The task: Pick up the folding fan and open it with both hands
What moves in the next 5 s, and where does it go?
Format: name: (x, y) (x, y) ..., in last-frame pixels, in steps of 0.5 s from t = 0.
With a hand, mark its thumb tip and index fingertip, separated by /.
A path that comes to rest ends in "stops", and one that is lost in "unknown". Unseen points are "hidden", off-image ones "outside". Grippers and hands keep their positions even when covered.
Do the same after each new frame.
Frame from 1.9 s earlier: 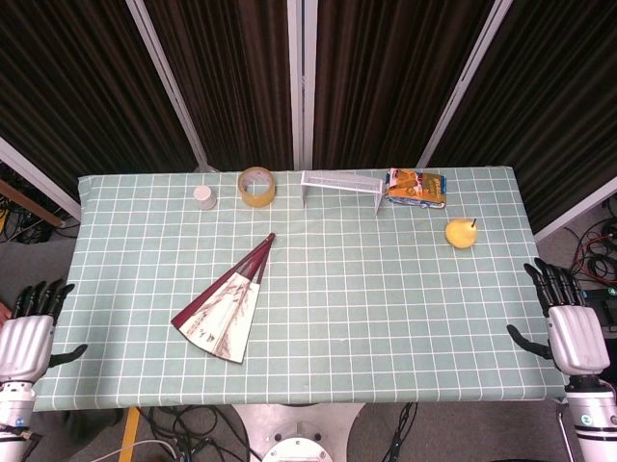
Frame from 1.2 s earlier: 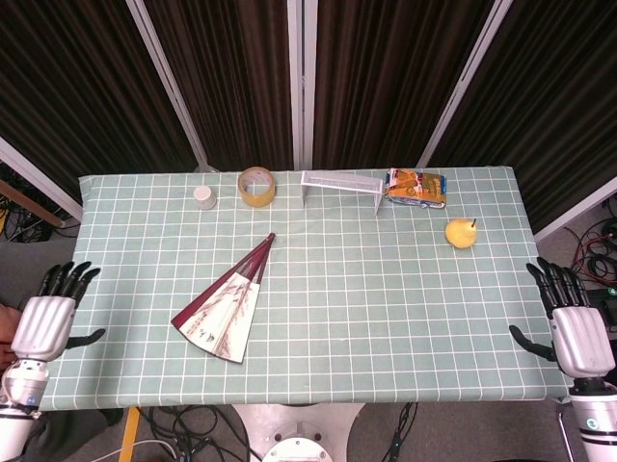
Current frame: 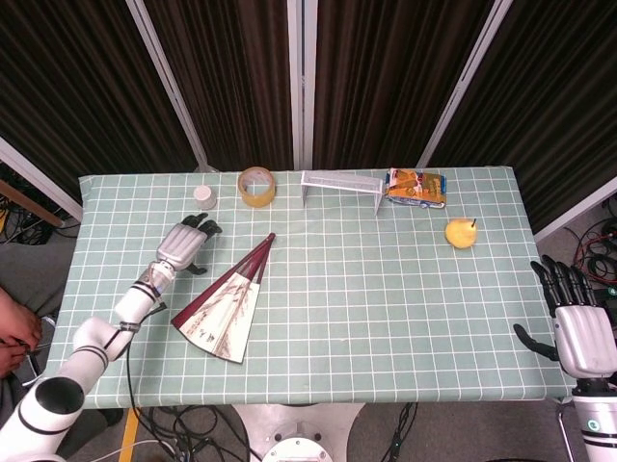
paper folding fan with dark red ribs: (225, 306) (228, 309) (238, 320) (238, 320) (238, 320) (238, 320) (238, 320) (239, 318) (239, 312) (236, 310) (233, 304)
left robot hand: (205, 270)/(221, 230) (236, 274)/(253, 235) (255, 279)/(275, 240) (265, 288)/(287, 260) (262, 284)/(276, 259) (263, 284)/(275, 260) (265, 288)/(275, 263) (267, 289)/(277, 266) (265, 283)/(272, 263) (263, 280)/(270, 261) (260, 277)/(265, 259)
right robot hand: (515, 325)/(532, 263) (520, 325)/(538, 262) (523, 325)/(543, 262) (524, 327)/(544, 264) (526, 328)/(546, 264) (528, 329)/(550, 266) (530, 330)/(551, 267) stops

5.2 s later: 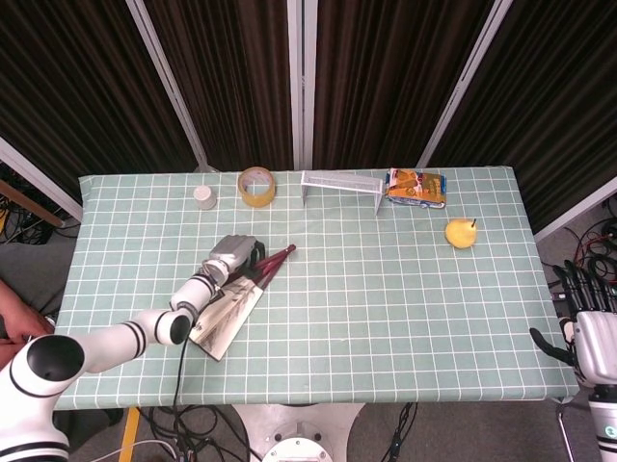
paper folding fan with dark red ribs: (231, 302) (218, 281) (231, 236) (257, 247) (275, 260) (282, 256) (288, 257) (298, 255) (302, 246) (287, 241) (291, 251)
left robot hand: (258, 275)/(263, 258) (243, 250)/(245, 233) (246, 231)/(248, 214) (265, 241)/(265, 224) (279, 250)/(279, 234) (284, 253)/(287, 237) (281, 256)/(283, 239) (266, 258)/(266, 239) (250, 260)/(254, 242) (242, 265)/(249, 247) (247, 283)/(259, 264)
right robot hand: (531, 329)/(554, 267) (502, 323)/(516, 259) (425, 308)/(421, 244) (356, 281)/(347, 225) (320, 275)/(312, 223) (307, 273)/(309, 230) (313, 267)/(315, 233) (335, 251)/(325, 229) (358, 241)/(351, 231) (377, 244)/(370, 230) (395, 252)/(389, 236)

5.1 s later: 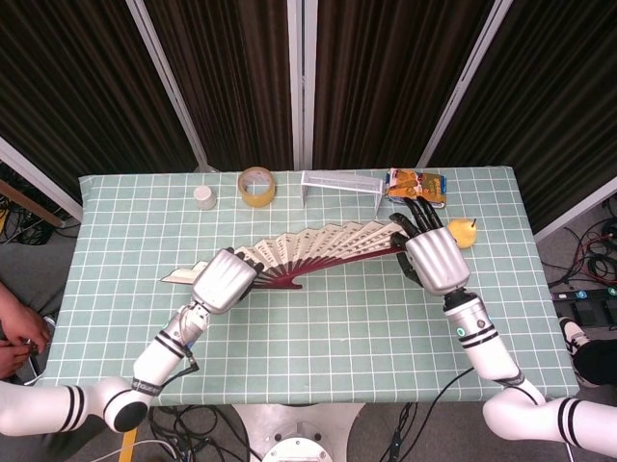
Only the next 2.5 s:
paper folding fan with dark red ribs: (293, 253) (308, 263) (327, 259) (329, 274) (326, 278) (326, 278)
left robot hand: (249, 287)/(262, 268) (258, 300)/(274, 280) (251, 321)/(287, 277) (239, 313)/(268, 262) (183, 287)/(187, 234) (88, 328)/(71, 279)
right robot hand: (399, 254)/(392, 238) (408, 271)/(400, 257) (414, 291)/(401, 263) (425, 310)/(414, 260) (456, 302)/(455, 243) (511, 317)/(524, 261)

